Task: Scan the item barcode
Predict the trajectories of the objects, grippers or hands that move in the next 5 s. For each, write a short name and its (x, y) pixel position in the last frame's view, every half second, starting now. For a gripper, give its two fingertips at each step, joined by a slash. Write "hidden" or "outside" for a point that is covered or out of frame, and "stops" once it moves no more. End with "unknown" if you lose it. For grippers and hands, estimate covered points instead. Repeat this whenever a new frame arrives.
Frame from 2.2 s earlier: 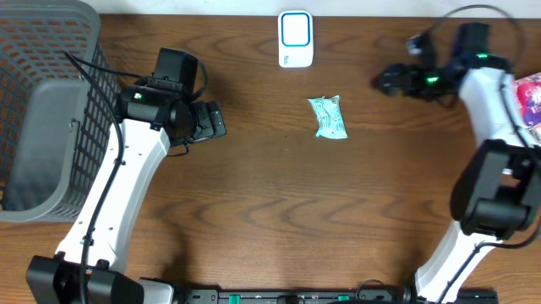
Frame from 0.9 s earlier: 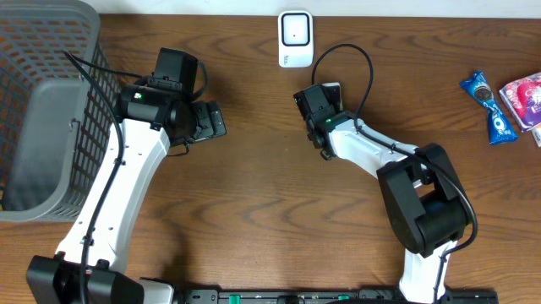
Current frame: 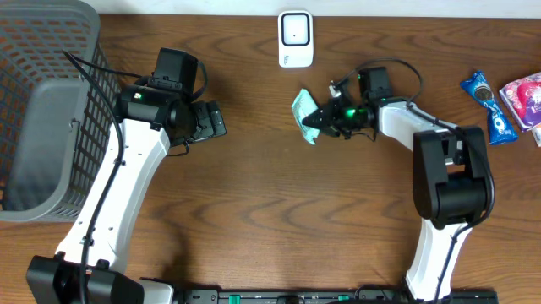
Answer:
mint green wipes packet: (307, 116) (326, 112) (326, 112) (326, 112) (322, 113) (307, 75) (298, 36) (296, 21) (343, 44) (457, 84) (526, 140)
right gripper: (303, 122)/(306, 118) (347, 127)/(337, 111) (337, 114)/(330, 102) (332, 118)/(325, 106) (325, 115)/(322, 109) (308, 79)/(305, 72) (299, 41)/(297, 33) (297, 27)/(295, 18) (342, 48)/(340, 40) (458, 82)/(458, 75) (528, 105)/(534, 94)

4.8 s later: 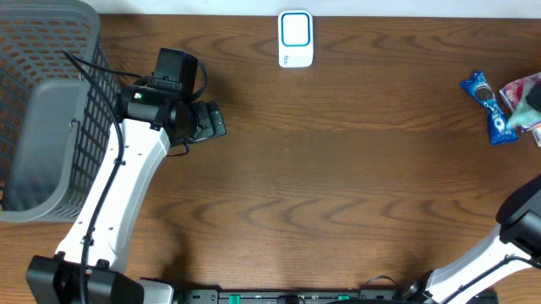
mint green wipes packet: (526, 108) (526, 158) (523, 163) stops
right gripper: (527, 102)/(529, 95) (528, 106)/(536, 93) outside (473, 127)/(481, 111) (401, 176)/(421, 159) (391, 193)/(414, 171) (363, 187)/(405, 170) (358, 182)/(407, 169) (368, 179)/(417, 169) (378, 176)/(427, 169) (382, 174)/(432, 169)

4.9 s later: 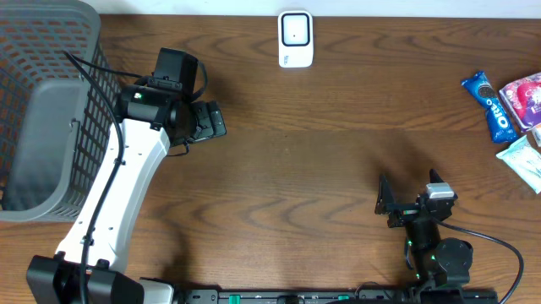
left gripper: (215, 105)/(221, 132) (215, 105)/(221, 132) (215, 105)/(221, 132) (215, 105)/(221, 132) (213, 112)/(220, 140) (212, 137)/(216, 166) (167, 172)/(207, 183) (153, 182)/(205, 188) (150, 178)/(201, 178) (142, 171)/(191, 174) (138, 171)/(187, 172)

